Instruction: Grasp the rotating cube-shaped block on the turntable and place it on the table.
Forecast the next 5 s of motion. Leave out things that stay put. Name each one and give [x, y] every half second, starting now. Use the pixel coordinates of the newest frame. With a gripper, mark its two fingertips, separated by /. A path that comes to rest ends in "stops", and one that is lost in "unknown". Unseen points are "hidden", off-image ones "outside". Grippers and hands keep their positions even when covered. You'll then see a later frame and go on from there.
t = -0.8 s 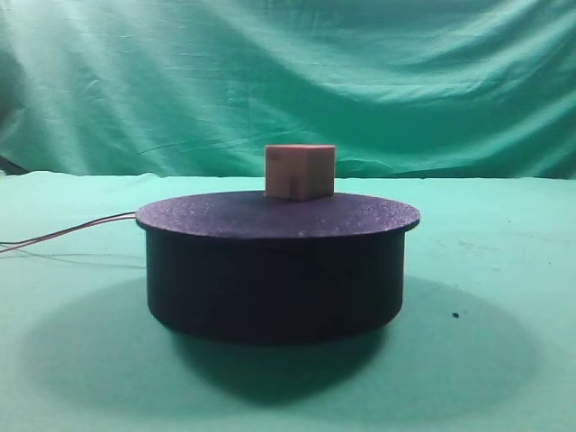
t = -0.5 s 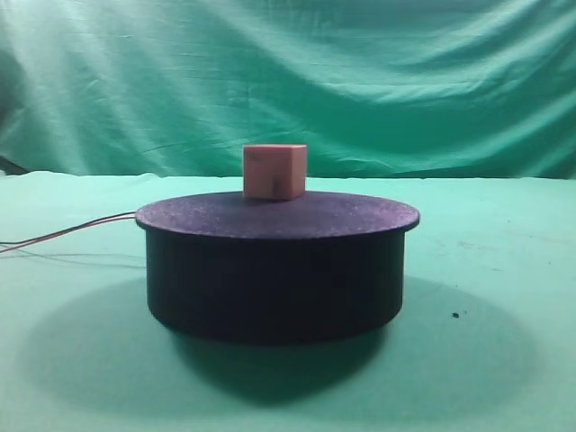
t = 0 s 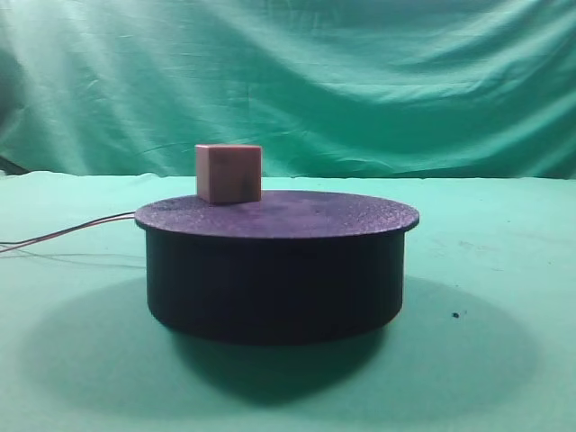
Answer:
pink cube block: [229, 174] [198, 178] [199, 184] [242, 188] [312, 188] [354, 183] [451, 114] [525, 189] [538, 264] stops
black robot gripper: outside outside outside outside [415, 71]/[462, 90] [357, 153]/[419, 157] [418, 119]/[484, 113] [490, 189]/[554, 180] outside outside outside

